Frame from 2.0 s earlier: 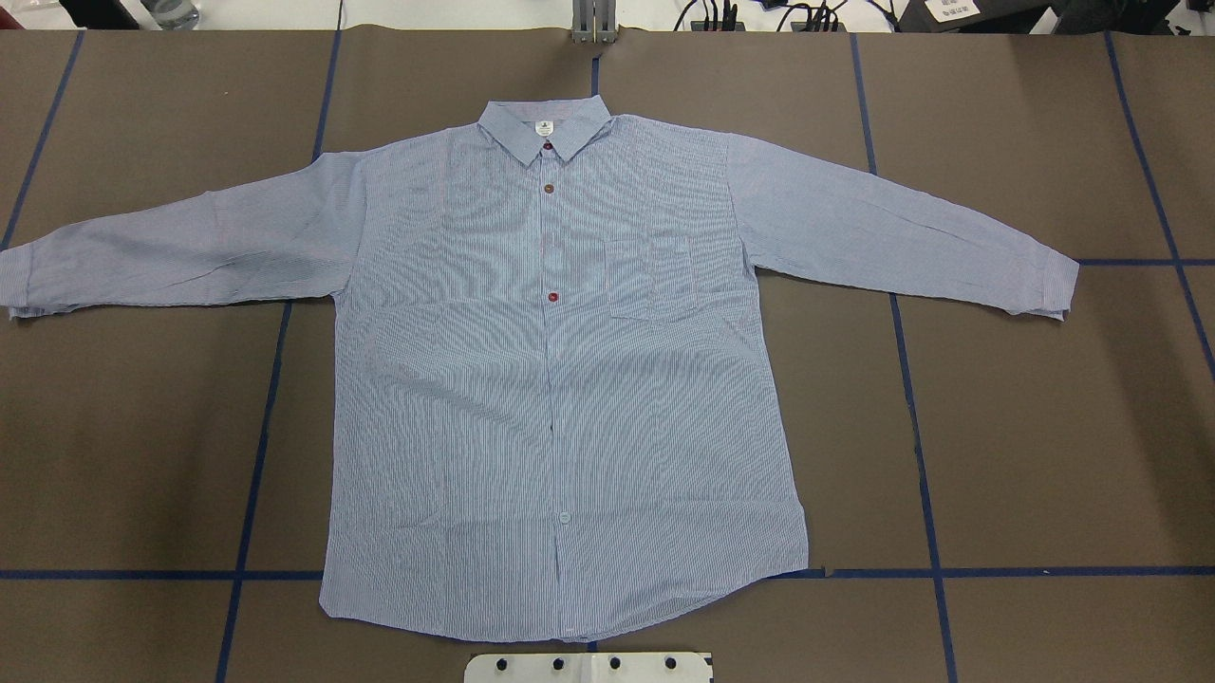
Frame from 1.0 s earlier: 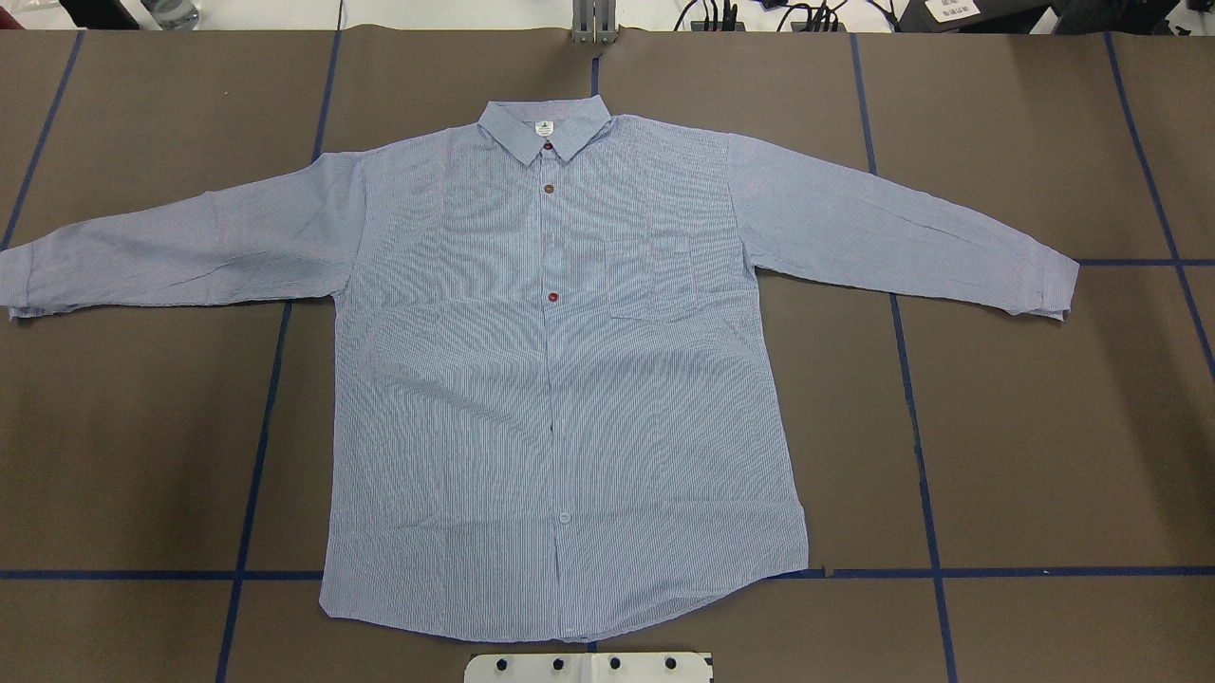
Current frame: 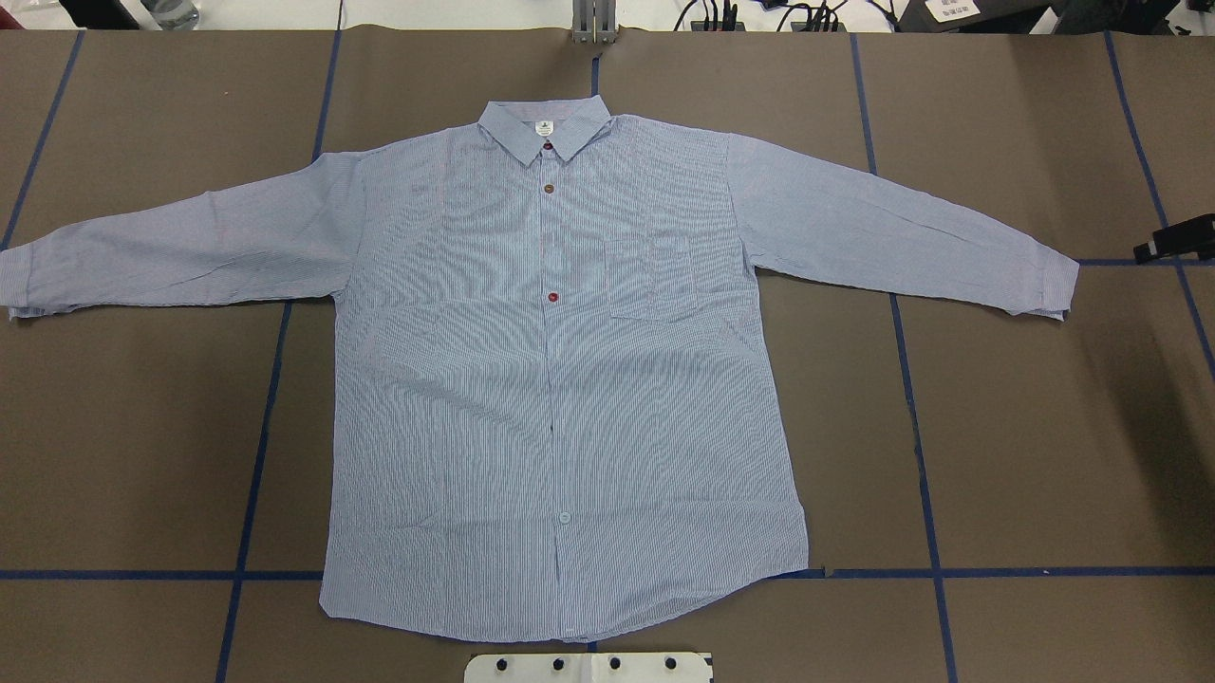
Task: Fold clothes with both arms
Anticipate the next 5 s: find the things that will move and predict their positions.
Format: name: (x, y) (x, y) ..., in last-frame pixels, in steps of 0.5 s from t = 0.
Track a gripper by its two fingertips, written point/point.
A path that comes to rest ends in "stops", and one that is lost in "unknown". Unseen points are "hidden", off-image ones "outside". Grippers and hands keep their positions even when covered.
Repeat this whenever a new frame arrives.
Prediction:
robot's right gripper: (1143, 255)/(1201, 252) (1083, 280)/(1139, 285) (1056, 294)/(1109, 299) (1052, 302)/(1098, 306) (1050, 304)/(1089, 307) (1045, 311)/(1078, 313) (1048, 314)/(1075, 316) (1064, 311)/(1064, 311) (1079, 278)/(1079, 278) (1004, 187)/(1004, 187) (798, 115)/(798, 115)

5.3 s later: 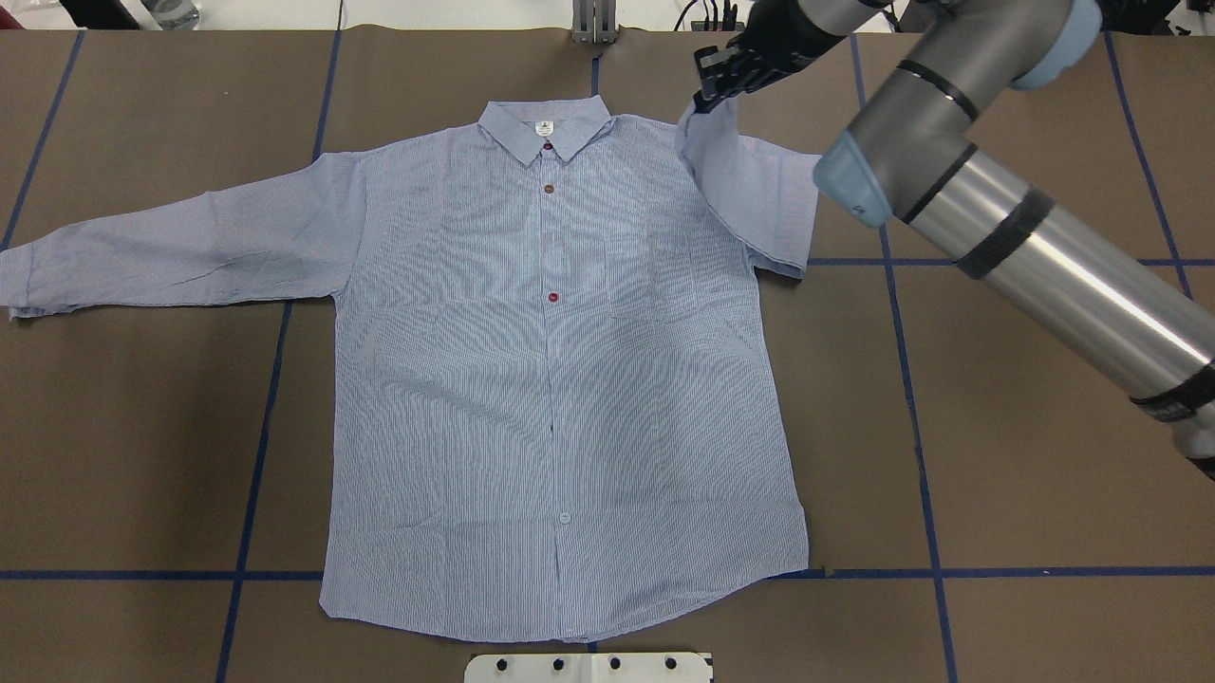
robot's left gripper: outside outside outside outside outside outside outside outside outside outside/(3, 253) outside/(17, 269)
robot's right gripper: (699, 106)/(699, 106) (523, 92)/(523, 92) (448, 113)/(448, 113) (445, 174)/(445, 174) (436, 201)/(436, 200) (377, 232)/(413, 216) (356, 240)/(427, 215) (440, 222)/(516, 203) (661, 197)/(741, 183) (802, 161)/(884, 147) (875, 155)/(955, 134)

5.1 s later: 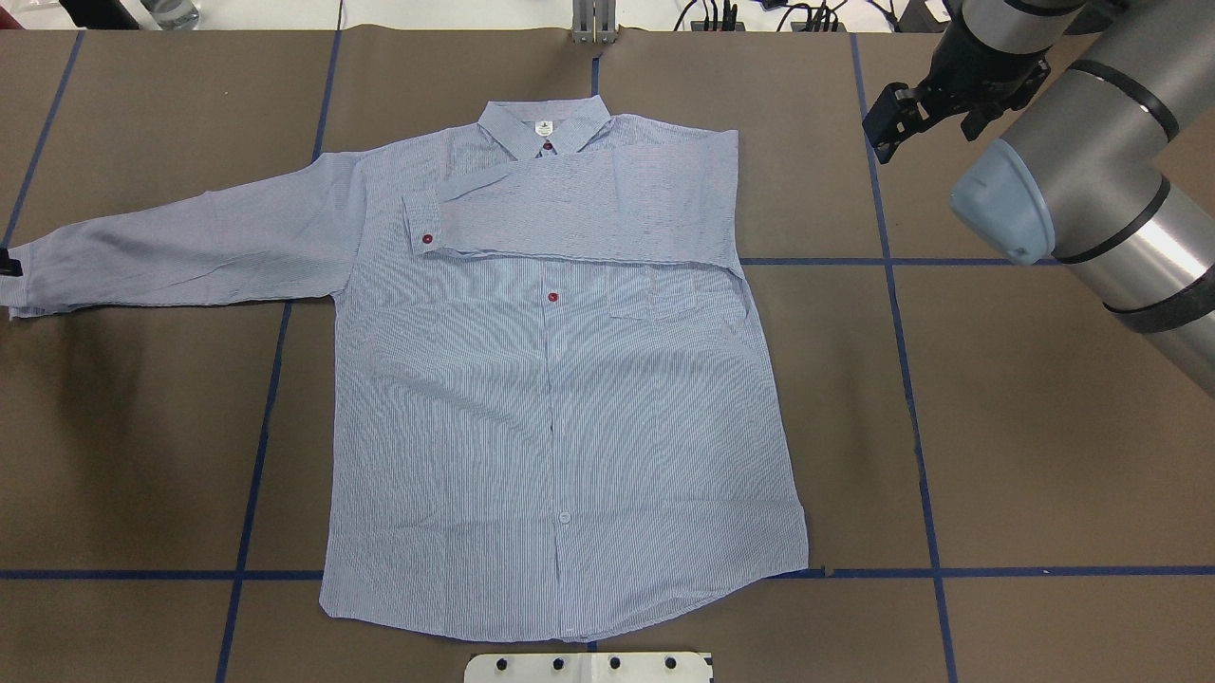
light blue striped shirt: (509, 362) (509, 362) (509, 362) (509, 362) (509, 362) (509, 362) (510, 362) (510, 362) (513, 363) (521, 365) (543, 372)
robot's left gripper: outside/(17, 270) outside/(15, 277) outside/(17, 279) outside/(17, 280) outside/(18, 282) outside/(17, 284) (13, 283)/(13, 283) (29, 269)/(29, 269) (57, 226)/(57, 226) (152, 127)/(152, 127) (348, 102)/(348, 102)
robot's right gripper: (882, 157)/(961, 135) (888, 161)/(967, 139) (887, 163)/(967, 141) (887, 164)/(967, 141) (887, 162)/(967, 140) (889, 163)/(968, 140) (889, 163)/(969, 141) (893, 168)/(972, 145) (936, 169)/(1013, 143) (1000, 167)/(1077, 141) (1049, 169)/(1126, 146)

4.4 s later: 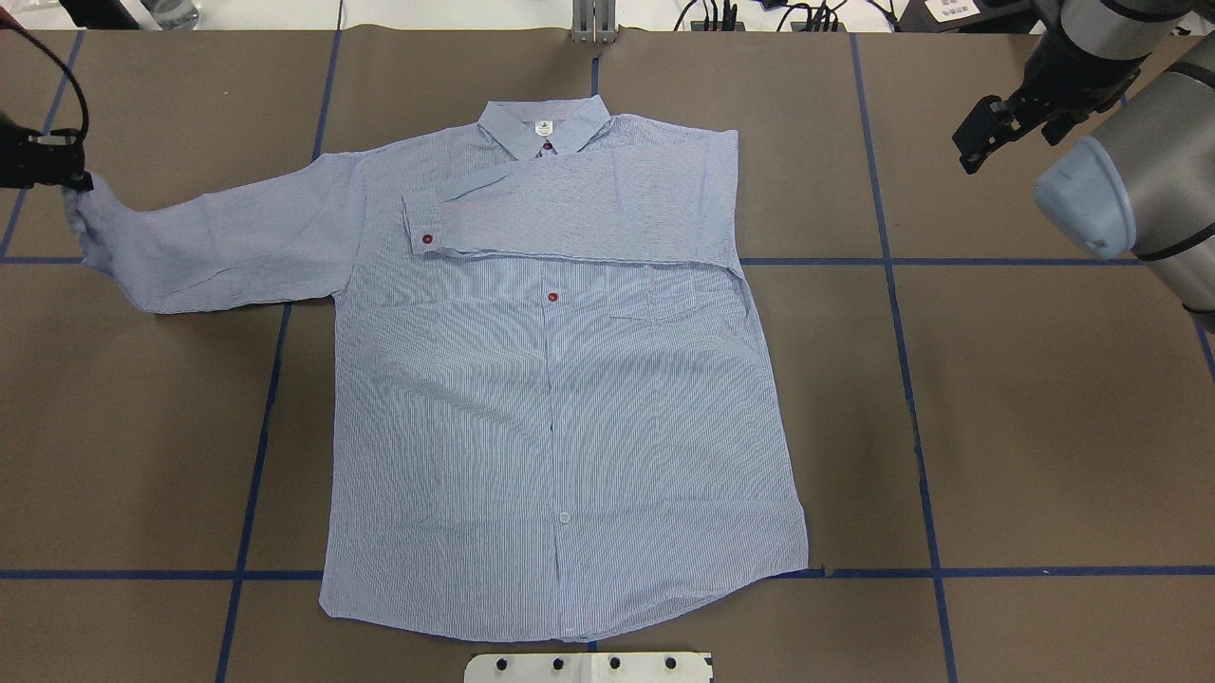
light blue striped shirt: (516, 364) (540, 371) (552, 376) (558, 379) stops
robot's left gripper: (127, 144)/(127, 144) (312, 107)/(313, 107) (454, 80)/(454, 79) (526, 54)/(526, 53) (571, 80)/(571, 80) (633, 179)/(633, 179) (681, 278)/(687, 274) (668, 298)/(720, 264) (565, 294)/(624, 257) (421, 312)/(492, 289) (312, 356)/(386, 336)
robot's right gripper: (990, 167)/(1067, 140) (1040, 169)/(1116, 146) (1072, 171)/(1149, 149) (1086, 167)/(1163, 145) (1092, 165)/(1169, 144) (1093, 167)/(1170, 147) (1095, 167)/(1173, 147) (1086, 172)/(1162, 154) (1061, 188)/(1131, 175) (987, 257)/(1055, 253) (918, 316)/(986, 315)

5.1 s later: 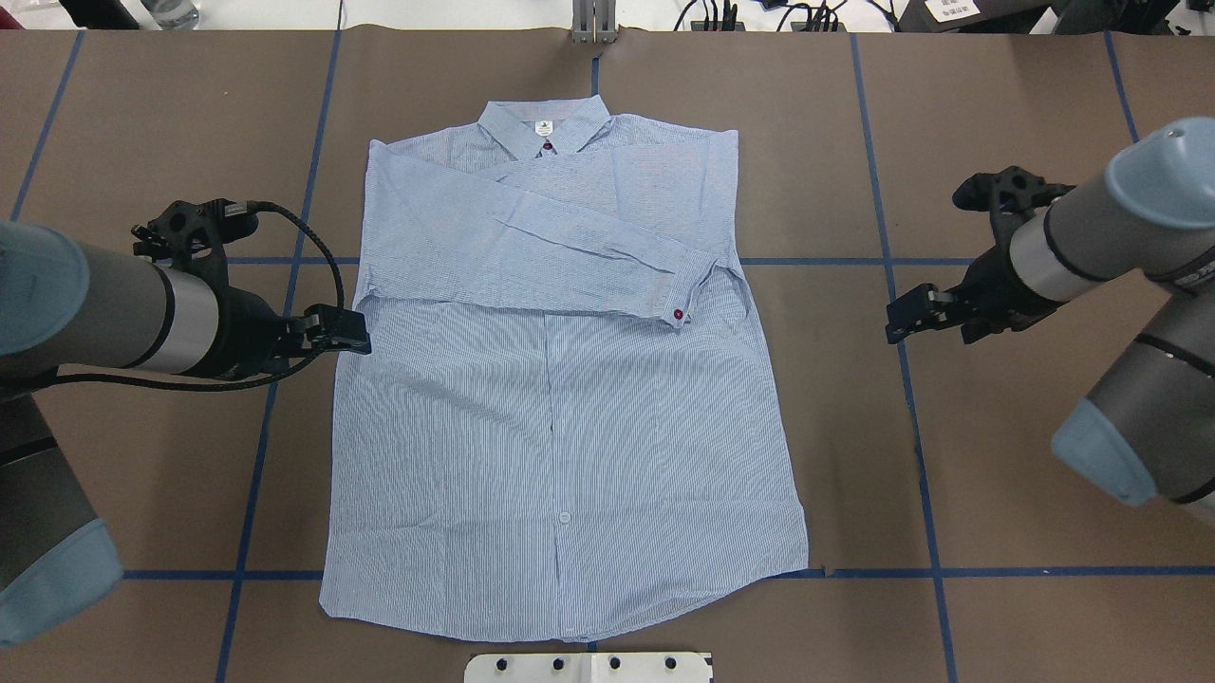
robot's left gripper: (295, 363)/(370, 344) (271, 369)/(346, 355) stops
robot's right gripper: (895, 333)/(964, 333) (827, 392)/(899, 394) (785, 433)/(857, 434) (759, 471)/(831, 470) (755, 508)/(827, 506) (755, 536)/(828, 535) (760, 551)/(823, 550) (767, 559)/(817, 558) (772, 561)/(817, 560) (782, 567)/(813, 567) (785, 569)/(811, 568)

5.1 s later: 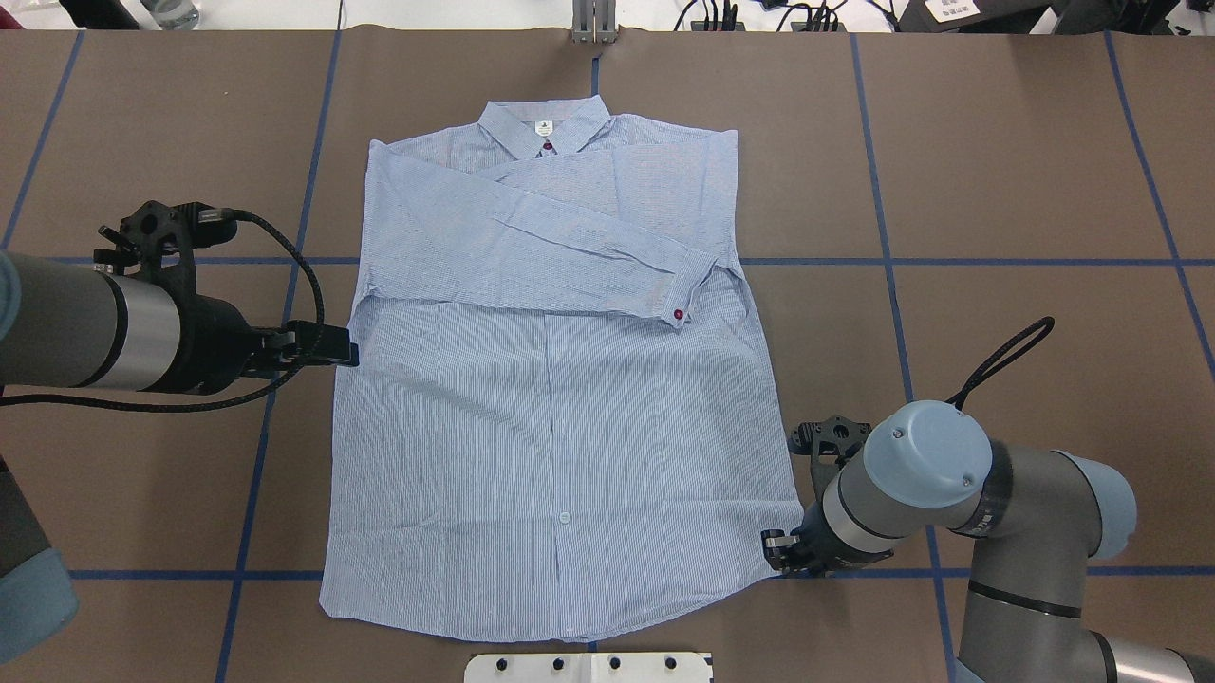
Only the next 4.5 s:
robot's left gripper: (278, 366)/(355, 356) (279, 366)/(356, 356) (276, 368)/(352, 358) (273, 409)/(350, 395) (313, 565)/(390, 542) (318, 623)/(393, 596) (311, 615)/(383, 589) (301, 609)/(361, 587) (305, 608)/(357, 588) (315, 605)/(351, 591)
robot's right gripper: (785, 569)/(811, 568) (792, 569)/(803, 569) (792, 567)/(793, 567) (780, 555)/(781, 555) (776, 532)/(778, 532) (775, 518)/(776, 518) (777, 512)/(779, 512) stops

